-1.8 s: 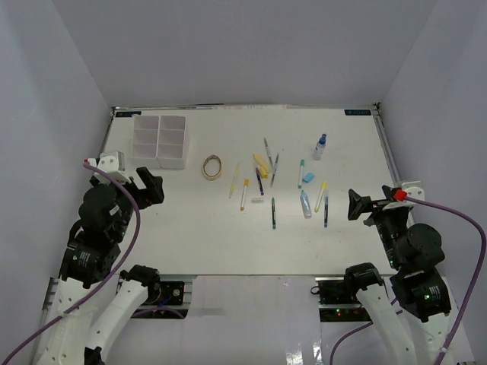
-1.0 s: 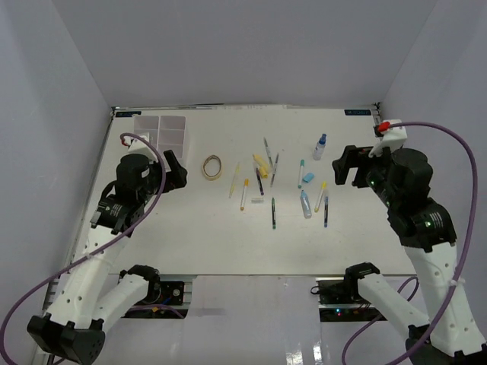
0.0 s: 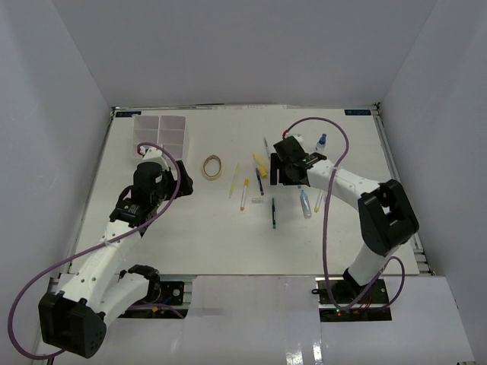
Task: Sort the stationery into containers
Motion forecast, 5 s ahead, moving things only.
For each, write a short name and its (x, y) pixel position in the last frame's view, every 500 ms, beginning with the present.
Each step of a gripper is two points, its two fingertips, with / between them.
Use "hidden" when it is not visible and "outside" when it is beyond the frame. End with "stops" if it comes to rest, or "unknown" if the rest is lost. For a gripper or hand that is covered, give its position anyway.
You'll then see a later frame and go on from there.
clear pen with dark tip: (275, 170) (275, 170) (275, 170) hidden (275, 165) (241, 157) (238, 163) (232, 164) (184, 136) (144, 117) hidden
robot's left gripper: (167, 184)/(191, 180) (168, 184)/(192, 181) (169, 185)/(193, 181) (170, 185)/(194, 181) (184, 174)/(205, 171) (211, 157)/(227, 150) (229, 149)/(235, 146) (229, 146)/(230, 145) (182, 115)/(184, 114) (131, 101)/(133, 100) (123, 99)/(125, 98)
robot's right gripper: (275, 180)/(295, 180) (270, 173)/(285, 174) (272, 176)/(283, 177) (281, 175)/(283, 175) (281, 168)/(283, 168) (246, 170)/(247, 169) (239, 172)/(240, 171) (232, 181)/(247, 168) (243, 182)/(263, 168) (249, 183)/(268, 168) (248, 189)/(267, 174)

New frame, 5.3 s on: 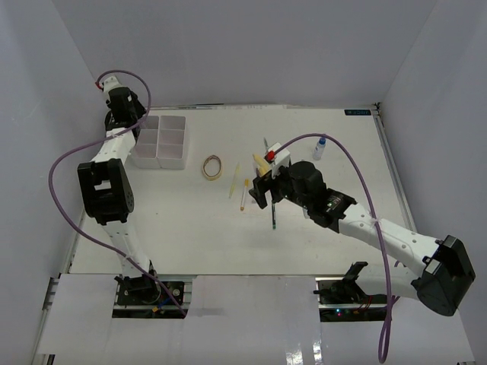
slim yellow highlighter: (234, 180) (234, 180) (234, 180) (234, 180) (234, 180) (234, 180) (224, 167) (177, 127) (145, 120) (141, 120) (139, 122)
robot's left gripper: (128, 110)/(137, 105) (135, 109)/(154, 100) (219, 140)/(238, 141) (234, 162)/(246, 164) (234, 167)/(242, 168) (236, 169)/(240, 170) (233, 166)/(235, 166) (153, 106)/(155, 105) (120, 105)/(121, 103) (120, 108)/(121, 106) (124, 107)/(125, 105)
robot's right gripper: (249, 191)/(268, 176) (257, 196)/(277, 182) (269, 207)/(290, 196) (271, 210)/(292, 200) stops

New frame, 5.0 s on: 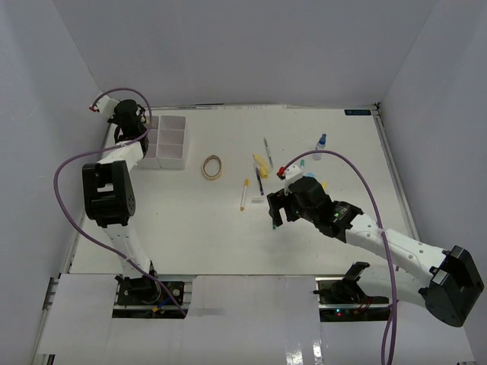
clear green pen: (268, 153) (268, 153) (268, 153) (268, 153) (269, 153) (273, 151) (274, 151) (266, 164) (264, 173) (250, 167) (201, 141)
robot's left gripper: (125, 108)/(126, 106) (124, 115)/(134, 103) (137, 135)/(158, 124) (160, 166)/(181, 159) (164, 167)/(184, 160) (167, 168)/(187, 160) (195, 163)/(212, 156) (238, 144)/(255, 138) (256, 154)/(265, 151) (258, 153)/(260, 153) (204, 127)/(206, 127)
robot's right gripper: (269, 212)/(290, 200) (267, 207)/(287, 196) (268, 163)/(289, 159) (260, 152)/(275, 148) (267, 155)/(277, 152) (273, 155)/(275, 154) (280, 153)/(281, 152) (263, 172)/(265, 171) (262, 174)/(263, 173) (259, 175)/(266, 170) (265, 182)/(285, 171)

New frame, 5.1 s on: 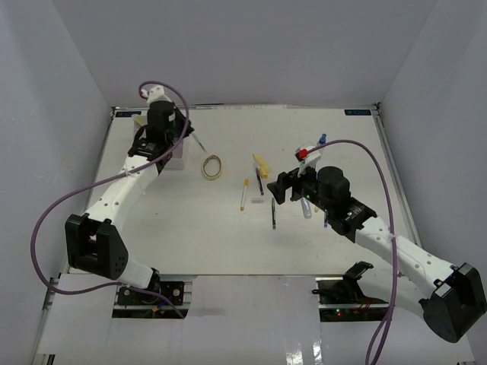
clear green pen: (195, 138) (145, 118) (137, 115) (141, 121) stops
small bottle with blue cap: (320, 148) (320, 148) (320, 148) (320, 148) (320, 148) (320, 148) (320, 148) (320, 148) (320, 148) (290, 152) (241, 167)
robot's left gripper: (187, 122)/(189, 121) (123, 99)/(125, 97) (124, 102)/(125, 100) (124, 108)/(136, 98) (127, 118)/(148, 106) (154, 158)/(176, 151) (158, 162)/(180, 156) (158, 162)/(180, 156) (159, 163)/(180, 157) (159, 163)/(180, 157) (158, 159)/(180, 153)
robot's right gripper: (268, 184)/(288, 173) (274, 192)/(294, 181) (275, 194)/(295, 182) (277, 192)/(297, 181) (285, 188)/(309, 180) (304, 168)/(329, 165) (308, 150)/(331, 149) (309, 141)/(327, 139) (316, 139)/(323, 139) (302, 133)/(309, 131) (223, 170)/(227, 163)

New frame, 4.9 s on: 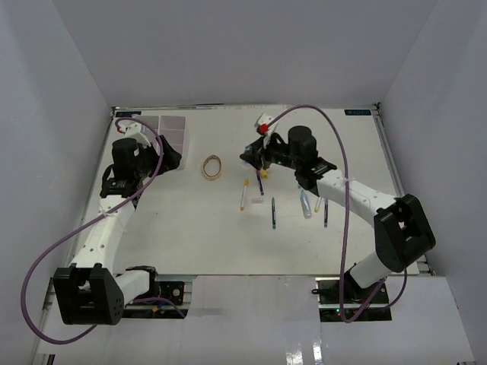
small bottle with blue cap: (248, 157) (222, 193) (219, 197) (219, 197) (219, 197) (219, 197) (219, 197) (219, 197) hidden (144, 131) (142, 133)
robot's left gripper: (159, 161)/(180, 155) (160, 158)/(181, 153) (160, 158)/(182, 153) (165, 160)/(186, 156) (177, 166)/(199, 163) (203, 184)/(226, 182) (206, 191)/(226, 189) (213, 189)/(219, 188) (164, 142)/(170, 140) (134, 125)/(139, 123) (132, 128)/(137, 125)
robot's right gripper: (241, 154)/(246, 148) (213, 190)/(216, 183) (211, 194)/(214, 188) (214, 201)/(218, 189) (233, 202)/(243, 181) (269, 201)/(288, 184) (277, 210)/(296, 195) (280, 212)/(299, 198) (280, 213)/(299, 199) stops

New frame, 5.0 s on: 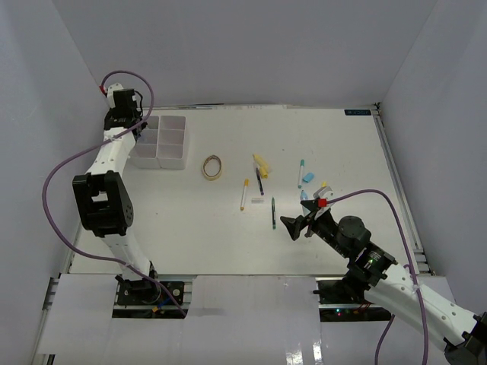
white marker with orange cap: (244, 195) (244, 195) (244, 195) (244, 195) (244, 195) (244, 195) (216, 184) (178, 169) hidden hidden hidden
robot's left gripper: (131, 127)/(136, 124) (135, 133)/(144, 128) (132, 135)/(154, 124) (206, 166)/(230, 165) (231, 186)/(251, 189) (238, 184)/(248, 186) (241, 186)/(243, 186) (174, 159)/(177, 158) (121, 142)/(123, 140) (115, 140)/(117, 138) (122, 147)/(124, 145)
robot's right gripper: (281, 217)/(299, 202) (281, 217)/(299, 202) (283, 215)/(302, 203) (285, 219)/(306, 211) (287, 220)/(307, 212) (287, 223)/(307, 215) (287, 223)/(307, 215) (286, 224)/(306, 215) (285, 229)/(305, 219) stops

